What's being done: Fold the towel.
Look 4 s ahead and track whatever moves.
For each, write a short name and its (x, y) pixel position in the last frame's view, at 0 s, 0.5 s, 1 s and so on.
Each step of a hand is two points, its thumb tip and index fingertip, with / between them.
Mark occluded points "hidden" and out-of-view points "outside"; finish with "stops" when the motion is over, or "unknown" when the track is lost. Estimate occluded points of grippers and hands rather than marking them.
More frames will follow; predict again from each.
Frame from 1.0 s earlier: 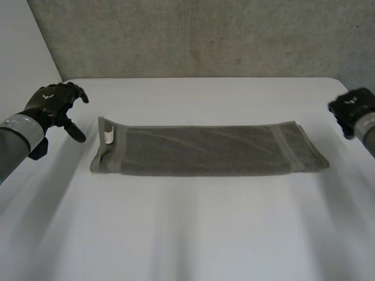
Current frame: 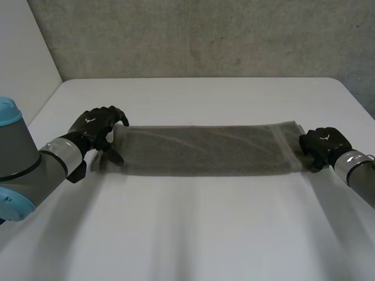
gray towel: (209, 149) (227, 155) (205, 156) (194, 156) (199, 158) (208, 162) (217, 167) (211, 171) (203, 174)
left hand: (121, 163)/(127, 125) (119, 161)/(125, 124) (116, 162)/(121, 124) (132, 168)/(140, 129) (141, 166)/(148, 127) (141, 159)/(144, 119) (142, 152)/(141, 111) (142, 146)/(140, 104) (142, 140)/(139, 98)
right hand: (313, 170)/(306, 153) (330, 146)/(321, 131) (200, 160)/(188, 143) (220, 181)/(205, 153) (259, 190)/(243, 159) (271, 194)/(254, 167) (282, 198)/(266, 175) (238, 192)/(222, 170) (191, 185)/(176, 164)

